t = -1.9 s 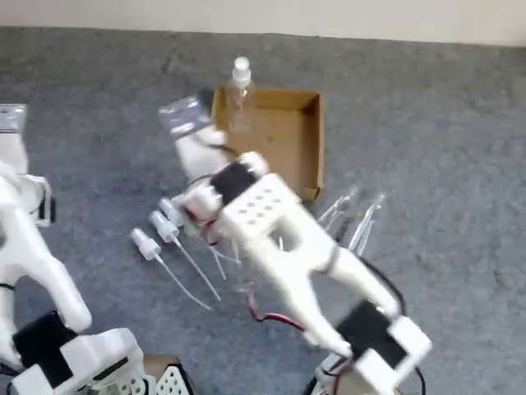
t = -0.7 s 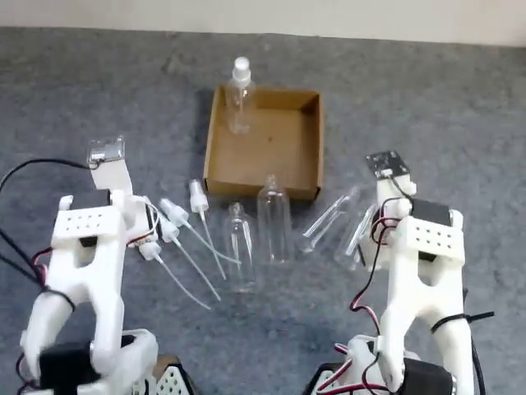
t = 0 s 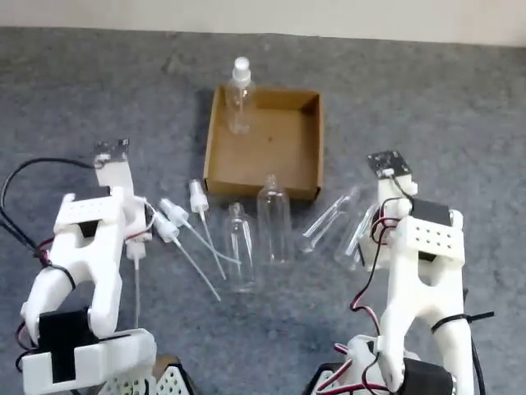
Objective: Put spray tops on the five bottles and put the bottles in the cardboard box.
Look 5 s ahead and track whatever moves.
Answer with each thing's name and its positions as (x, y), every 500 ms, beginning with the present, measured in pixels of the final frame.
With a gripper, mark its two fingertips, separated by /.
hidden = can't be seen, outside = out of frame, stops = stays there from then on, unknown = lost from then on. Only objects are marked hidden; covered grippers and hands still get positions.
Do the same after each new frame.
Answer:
white spray top with tube: (136, 270) (111, 259) (85, 249) (80, 247) (95, 244) (130, 228) (130, 226) (125, 224) stops
clear plastic bottle: (360, 232) (359, 232) (359, 232) (378, 232) (407, 235) (419, 240) (424, 244) hidden hidden hidden hidden
left gripper: (125, 240)/(146, 239) (105, 228)/(125, 229) (85, 215)/(104, 220) (81, 212)/(101, 219) (95, 211)/(115, 218) (126, 204)/(145, 210) (127, 202)/(146, 208) (120, 199)/(139, 204) stops
right gripper: (362, 253)/(390, 246) (363, 241)/(391, 240) (364, 230)/(392, 235) (367, 230)/(400, 233) (383, 243)/(418, 233) (395, 252)/(428, 236) (402, 250)/(435, 234) (413, 225)/(447, 213) (411, 225)/(445, 214) (417, 210)/(450, 203) (416, 207)/(450, 200)

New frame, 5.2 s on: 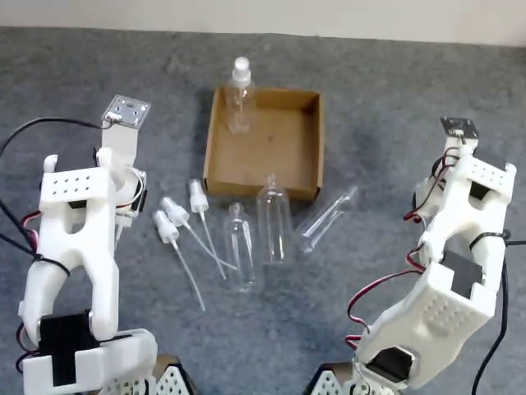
white spray top with tube: (122, 224) (125, 211) (128, 198) (120, 191) (97, 167) (117, 145) (149, 123) (181, 101) stops
white spray top with tube: (176, 247) (176, 247) (176, 247) (176, 247) (176, 247) (176, 247) (176, 247) (176, 247) (176, 248) (170, 255) (151, 244)
clear plastic bottle: hidden hidden hidden (352, 177) (237, 226) (258, 233) (314, 228) (370, 224) (368, 226) (368, 226) (341, 227)
left gripper: (118, 197)/(137, 202) (119, 181)/(139, 186) (121, 166)/(142, 169) (107, 134)/(133, 135) (50, 136)/(82, 129) (57, 147)/(88, 141) (80, 161)/(108, 156) (104, 174)/(128, 171) (135, 205)/(162, 197) (142, 225)/(170, 218) (135, 210)/(160, 206)
right gripper: (415, 207)/(449, 201) (409, 199)/(444, 193) (404, 191)/(439, 184) (333, 184)/(368, 167) (212, 234)/(246, 208) (231, 240)/(266, 215) (284, 235)/(321, 214) (338, 230)/(376, 213) (336, 235)/(375, 216) (336, 235)/(375, 216) (313, 235)/(350, 215)

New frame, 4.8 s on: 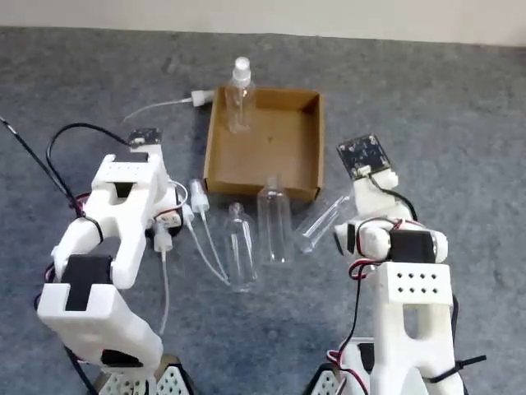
white spray top with tube: (164, 263) (132, 214) (117, 180) (128, 167) (137, 159) (143, 165) (144, 162) (137, 157) (138, 156) (167, 175) (195, 194)
clear plastic bottle: (368, 226) (301, 229) (253, 233) (232, 241) (215, 247) (217, 245) (217, 244) (217, 244) (217, 244) (219, 238) (225, 231)
left gripper: (150, 234)/(174, 230) (112, 174)/(138, 170) (90, 138)/(119, 132) (91, 137)/(124, 125) (94, 139)/(129, 123) (101, 146)/(136, 130) (101, 141)/(137, 126) (90, 136)/(127, 120) (92, 135)/(128, 118) (125, 152)/(159, 140) (157, 170)/(189, 163)
right gripper: (336, 235)/(375, 216) (277, 236)/(312, 213) (232, 240)/(265, 213) (207, 247)/(241, 219) (187, 253)/(222, 223) (189, 251)/(224, 221) (190, 250)/(224, 221) (190, 250)/(224, 220) (191, 249)/(224, 220) (188, 239)/(221, 210) (190, 228)/(223, 200)

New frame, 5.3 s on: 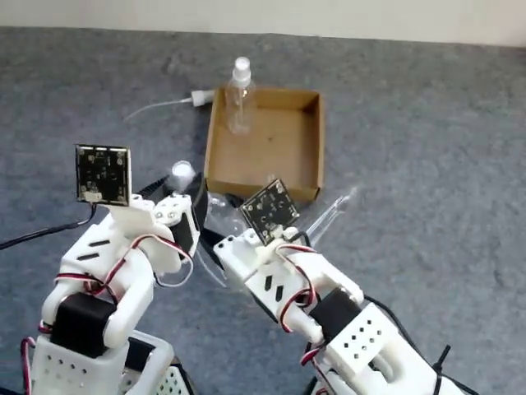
white spray top with tube: (205, 200) (207, 195) (219, 158) (239, 112) (213, 121) (238, 103) (275, 75) (294, 70) (294, 77) (297, 77) (300, 79)
clear plastic bottle: (233, 226) (231, 215) (240, 186) (253, 140) (228, 148) (249, 128) (281, 98) (296, 91) (296, 99) stops
left gripper: (168, 176)/(201, 173) (167, 181)/(200, 177) (158, 183)/(197, 179) (155, 187)/(200, 191) (172, 189)/(226, 205) (144, 184)/(193, 192) (107, 178)/(149, 173) (92, 191)/(130, 182) stops
right gripper: (197, 225)/(228, 196) (199, 220)/(227, 188) (208, 188)/(243, 160) (223, 133)/(264, 119) (197, 144)/(237, 129) (220, 120)/(259, 110) (255, 85)/(294, 80) (275, 77)/(310, 75) (275, 88)/(311, 85) (277, 91)/(316, 87) (275, 83)/(316, 78)

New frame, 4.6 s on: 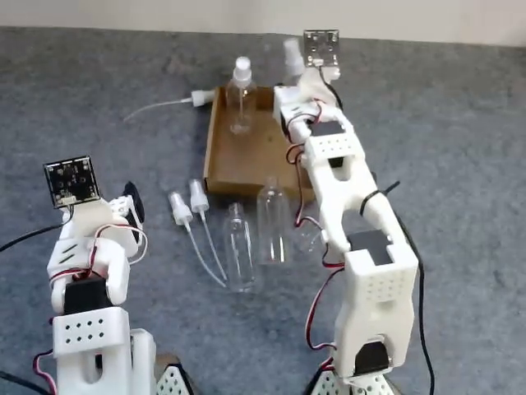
white spray top with tube: (192, 233) (192, 233) (192, 233) (192, 233) (192, 233) (192, 233) (192, 233) (192, 233) (183, 236) (169, 246) (156, 258)
clear plastic bottle: (325, 221) (325, 221) (325, 221) (325, 221) (325, 221) (347, 224) (358, 235) (358, 236) (358, 232) (361, 231) (366, 229)
left gripper: (92, 191)/(130, 182) (92, 191)/(130, 182) (92, 191)/(130, 182) (92, 191)/(130, 182) (92, 191)/(130, 182) (92, 191)/(130, 182) (122, 189)/(157, 184) (153, 198)/(184, 196) (162, 208)/(188, 205) (161, 217)/(182, 218) (157, 230)/(176, 237)
right gripper: (276, 91)/(316, 87) (275, 80)/(316, 76) (287, 69)/(328, 64) (324, 107)/(360, 107) (314, 197)/(349, 202) (330, 219)/(363, 228) (344, 237)/(374, 231) (347, 245)/(376, 228) (346, 242)/(376, 226) (349, 241)/(379, 225) (354, 240)/(384, 224)

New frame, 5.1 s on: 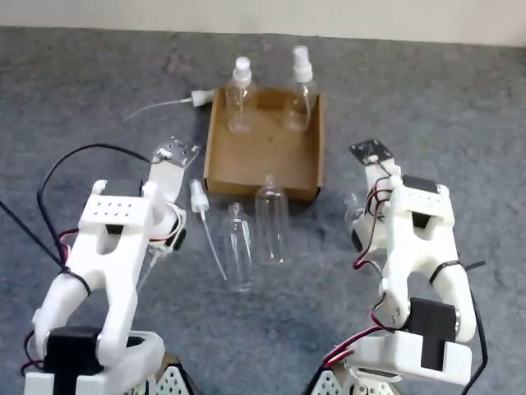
white spray top with tube: (154, 261) (156, 261) (155, 260) (151, 264) (150, 267) (149, 256) (128, 212) (109, 180) (100, 163) (94, 156) (130, 184)
clear plastic bottle: (367, 229) (367, 229) (371, 229) (377, 229) (380, 220) hidden (253, 219) (214, 238) (199, 246) stops
left gripper: (156, 232)/(175, 241) (159, 234)/(178, 243) (157, 232)/(177, 240) (151, 234)/(172, 240) (151, 237)/(172, 243) (149, 224)/(169, 230) (113, 165)/(139, 164) (70, 141)/(104, 129) (49, 132)/(86, 116) (41, 127)/(76, 109) (85, 144)/(120, 132)
right gripper: (355, 239)/(385, 224) (355, 239)/(385, 224) (357, 237)/(388, 224) (360, 233)/(392, 222) (362, 215)/(395, 206) (370, 200)/(404, 192) (278, 212)/(312, 193) (191, 249)/(226, 218) (176, 261)/(211, 227) stops

